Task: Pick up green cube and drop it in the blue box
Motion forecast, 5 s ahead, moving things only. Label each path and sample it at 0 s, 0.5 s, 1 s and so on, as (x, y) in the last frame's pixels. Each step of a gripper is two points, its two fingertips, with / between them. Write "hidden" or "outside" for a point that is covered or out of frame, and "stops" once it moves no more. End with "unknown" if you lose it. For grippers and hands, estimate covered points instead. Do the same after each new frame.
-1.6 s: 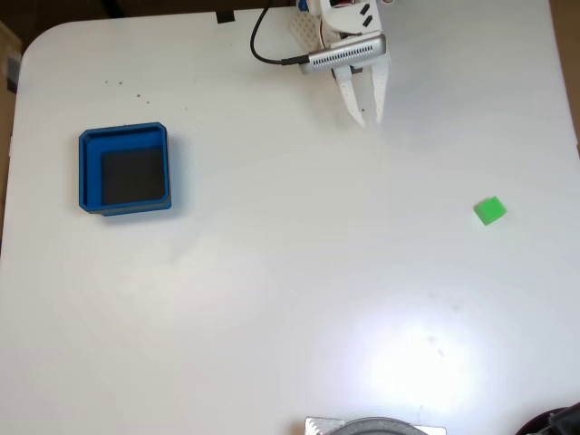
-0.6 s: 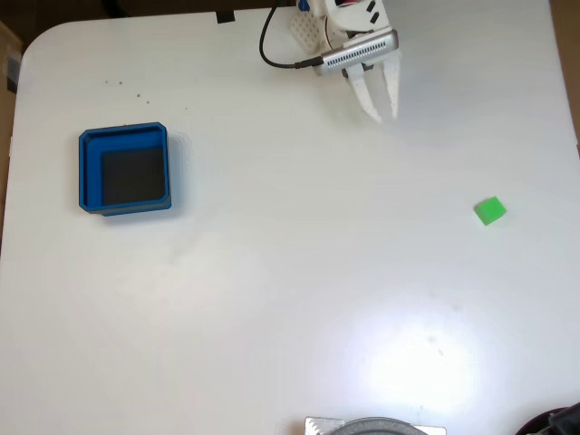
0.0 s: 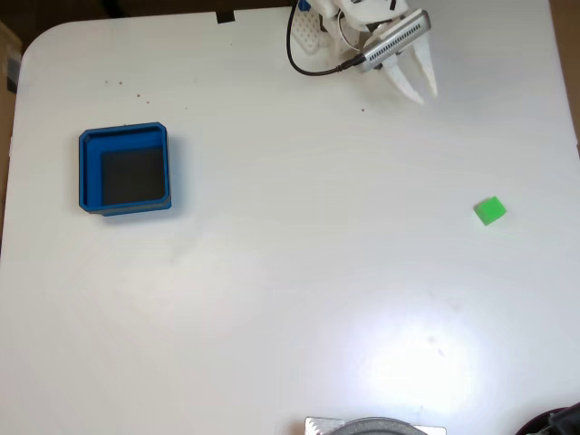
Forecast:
gripper: (433, 99)/(432, 100) (434, 101)/(433, 102) (453, 101)/(452, 102) (491, 88)/(482, 97) (508, 94)/(492, 112) (524, 110)/(508, 128) (519, 125)/(502, 142) (521, 170)/(503, 186) (512, 193)/(494, 208) (506, 204)/(489, 218) (505, 207)/(488, 221)

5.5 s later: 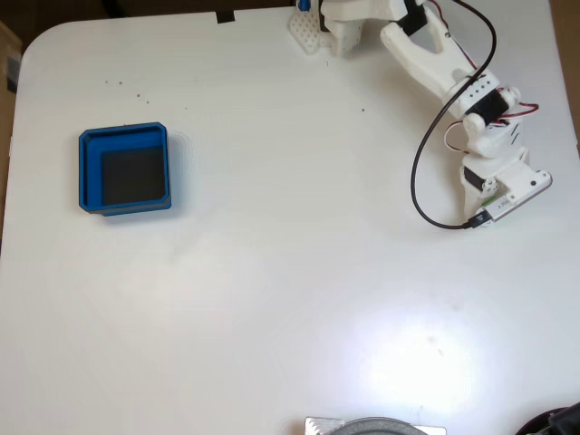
green cube: (490, 211) (490, 211) (490, 211) (492, 210) (502, 198) (461, 194) (383, 201) (305, 208) (247, 200) (176, 167) (150, 147)
gripper: (504, 207)/(487, 221) (504, 207)/(487, 221) (500, 207)/(486, 219) (500, 207)/(495, 211) (507, 201)/(501, 205) (505, 169)/(499, 173) (423, 201)/(415, 203) (313, 214)/(305, 214) (267, 207)/(259, 206) (190, 177)/(183, 173) (162, 159)/(156, 154)

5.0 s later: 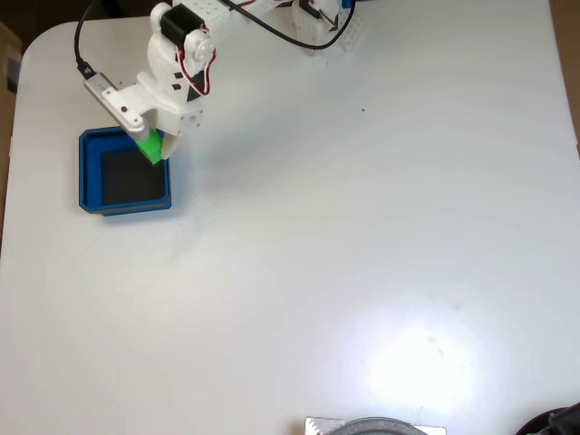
green cube: (150, 147) (127, 156) (121, 162) (114, 158) (109, 153) (119, 166) (119, 182) (115, 187) stops
gripper: (162, 159)/(156, 154) (129, 166)/(124, 161) (132, 177)/(127, 172) (120, 172)/(115, 167) (116, 168)/(111, 162) (116, 168)/(111, 162) (116, 168)/(107, 157) (104, 153)/(95, 142) (117, 123)/(113, 119) (157, 94)/(157, 93) (188, 78)/(187, 77)

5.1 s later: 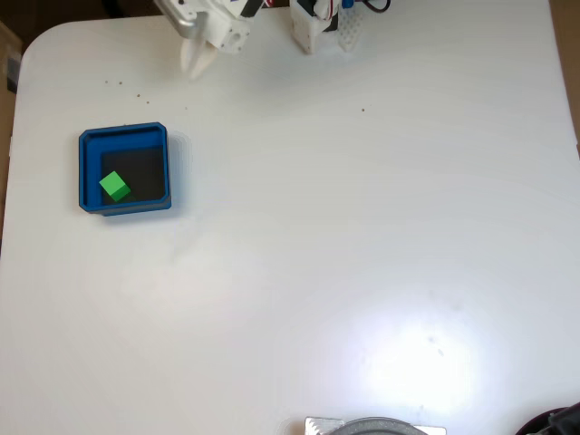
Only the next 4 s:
gripper: (188, 80)/(187, 79) (210, 84)/(210, 84) (215, 86)/(214, 85) (213, 93)/(212, 93) (231, 99)/(230, 98) (309, 126)/(309, 126) (375, 122)/(374, 122) stops

